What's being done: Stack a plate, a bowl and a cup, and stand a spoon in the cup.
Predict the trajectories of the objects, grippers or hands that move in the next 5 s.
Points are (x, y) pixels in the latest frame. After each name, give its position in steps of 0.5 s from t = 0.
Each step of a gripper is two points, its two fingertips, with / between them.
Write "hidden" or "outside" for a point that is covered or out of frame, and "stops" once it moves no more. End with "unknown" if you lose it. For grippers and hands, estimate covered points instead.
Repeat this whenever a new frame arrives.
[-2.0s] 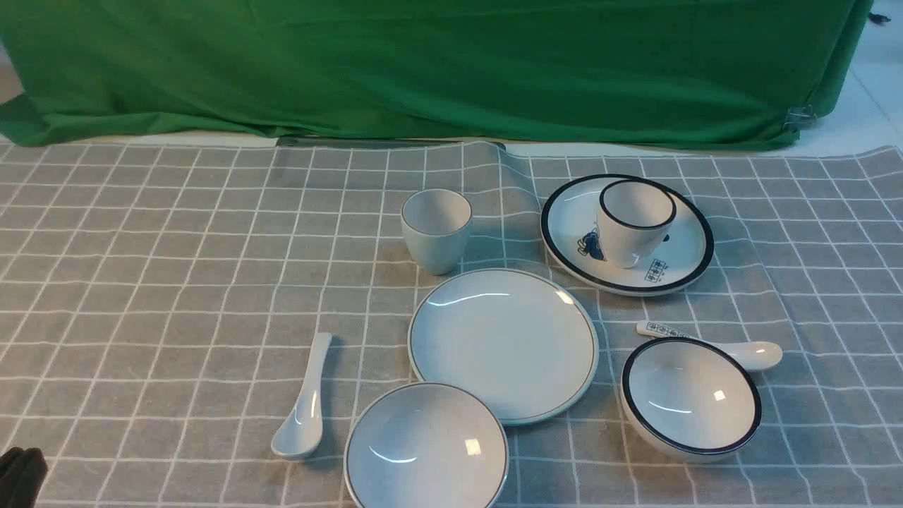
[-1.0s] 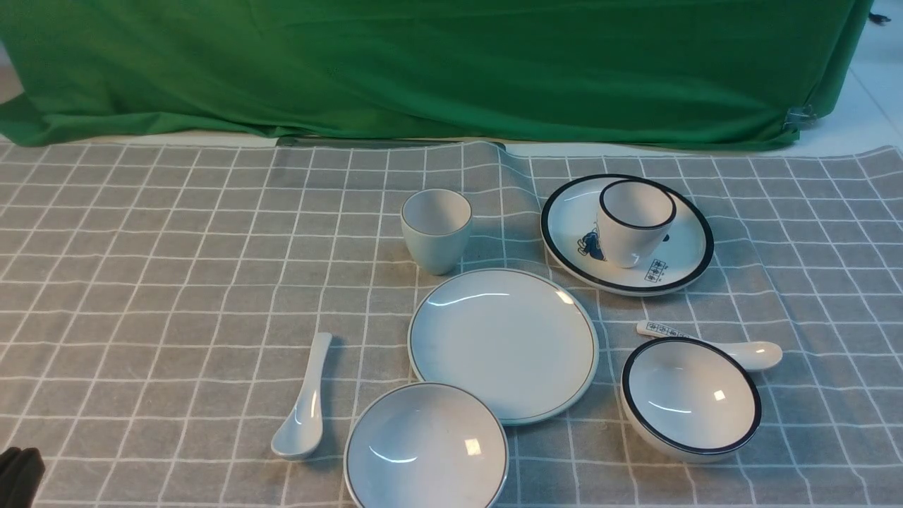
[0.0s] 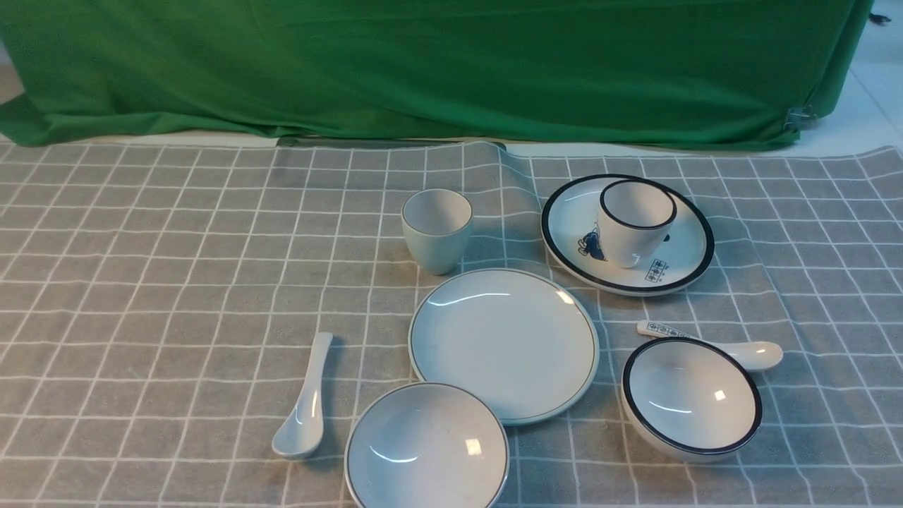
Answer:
white bowl with thin rim: (426, 449) (426, 449) (426, 449) (426, 449) (436, 456) (471, 354) (498, 297) (498, 320) stops
robot's left gripper: outside (230, 390)/(230, 390) (331, 392)/(334, 393) (340, 404)/(393, 427) (382, 425)/(391, 429) (387, 360)/(389, 361) (436, 268)/(439, 269) (443, 299)/(445, 300) (430, 288)/(457, 294) (384, 149)/(418, 145) (397, 211)/(428, 209)
robot's right gripper: outside outside outside (868, 503)/(870, 502) (866, 495)/(868, 494) (866, 495)/(868, 494) (867, 499)/(869, 498) (867, 499)/(869, 498) (865, 493)/(868, 492) (865, 493)/(868, 492) (864, 484)/(866, 484)

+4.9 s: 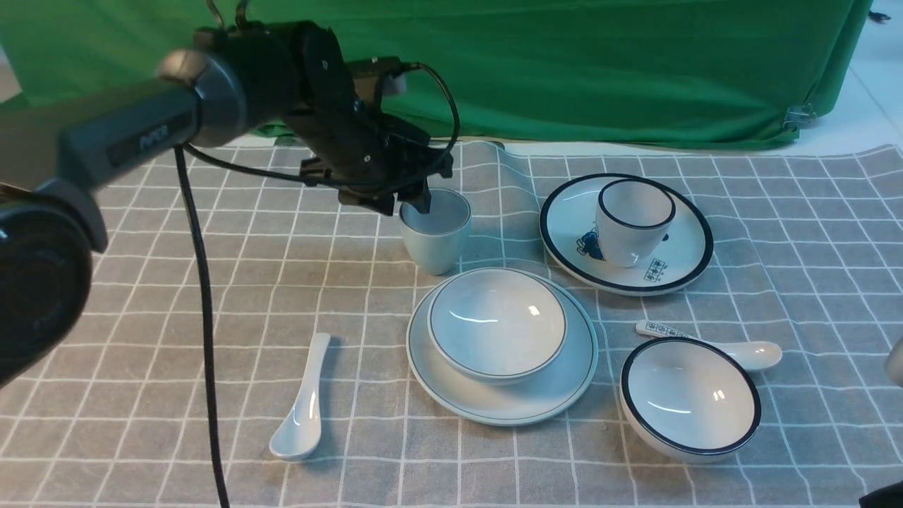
plain white cup: (436, 230) (432, 222) (486, 245) (508, 282) (506, 300) (503, 305) stops
plain white ceramic spoon: (303, 401) (303, 401) (303, 401) (303, 401) (303, 401) (303, 401) (303, 401) (303, 401) (303, 401) (369, 235) (473, 182)
robot's left gripper: (397, 207)/(427, 206) (404, 211)/(408, 211) (436, 195)/(440, 196) (479, 271)/(483, 273) (477, 281)/(482, 282) (459, 273)/(492, 284) (346, 235)/(353, 236) (319, 330)/(331, 332) (300, 356)/(341, 362) (351, 196)/(365, 197) (496, 116)/(510, 119)
robot's right gripper: (864, 485)/(866, 484) (863, 478)/(865, 477) (860, 463)/(863, 463) (859, 461)/(863, 459) (858, 461)/(864, 459) (857, 461)/(865, 458) (856, 457)/(865, 454) (856, 457)/(865, 454) (856, 456)/(864, 453) (856, 455)/(864, 452) (854, 447)/(863, 444)

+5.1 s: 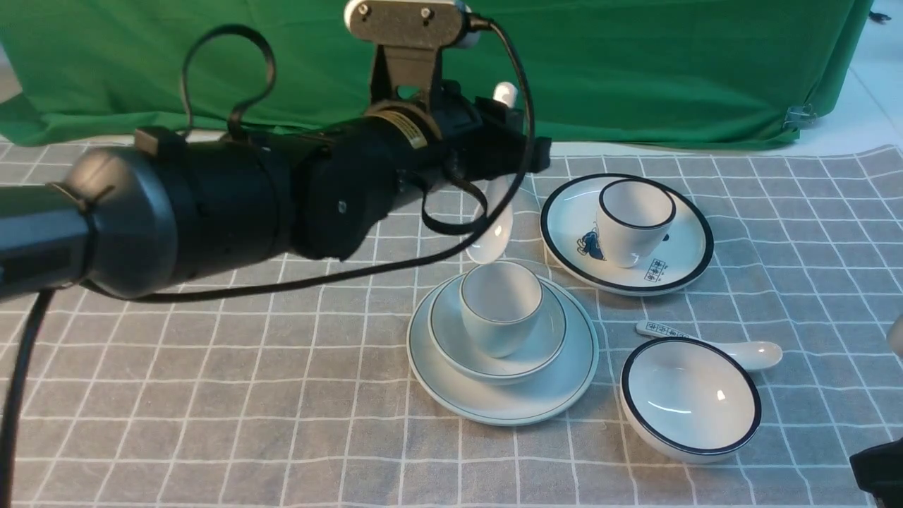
plain white ceramic spoon: (495, 179) (515, 240) (512, 251) (509, 263) stops
robot's left gripper: (504, 122)/(518, 125) (530, 184)/(543, 187) (524, 212)/(541, 217) (489, 216)/(511, 227) (265, 275)/(265, 275) (216, 350)/(217, 351) (216, 346)/(218, 347) (21, 422)/(23, 422) (44, 462)/(47, 462) stops
robot's right gripper: (854, 444)/(862, 441) (853, 439)/(862, 436) (853, 439)/(862, 436) (856, 428)/(865, 425) outside outside outside outside outside outside outside

